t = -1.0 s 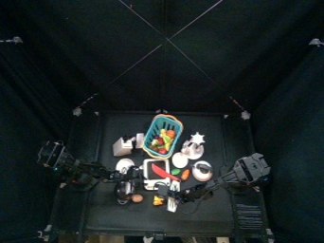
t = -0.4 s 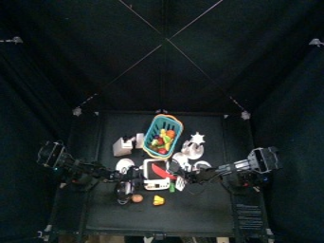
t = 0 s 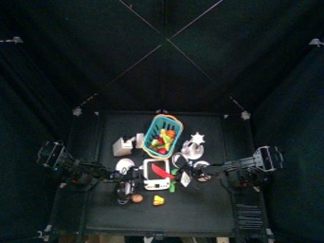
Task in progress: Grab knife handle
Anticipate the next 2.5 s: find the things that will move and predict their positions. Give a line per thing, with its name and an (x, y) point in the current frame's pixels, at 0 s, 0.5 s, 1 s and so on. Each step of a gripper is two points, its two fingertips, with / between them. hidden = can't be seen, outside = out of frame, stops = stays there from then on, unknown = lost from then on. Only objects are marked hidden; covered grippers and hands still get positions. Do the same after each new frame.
robot's right gripper: (172, 180)/(175, 172) (173, 179)/(176, 171) (173, 181)/(176, 174) (172, 182)/(176, 175) (173, 182)/(175, 178) (172, 181)/(173, 180)

